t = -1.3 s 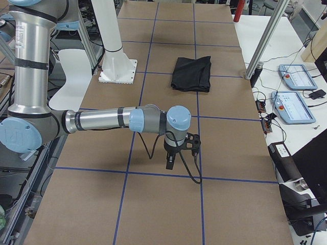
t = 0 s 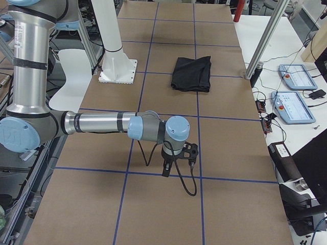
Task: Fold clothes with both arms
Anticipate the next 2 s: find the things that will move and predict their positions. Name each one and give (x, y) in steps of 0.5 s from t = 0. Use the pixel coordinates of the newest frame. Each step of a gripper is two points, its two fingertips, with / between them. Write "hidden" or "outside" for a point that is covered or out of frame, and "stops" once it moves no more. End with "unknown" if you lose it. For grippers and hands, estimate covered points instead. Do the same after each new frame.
robot's right gripper: (169, 155)/(165, 173) (172, 148)/(169, 165) stops

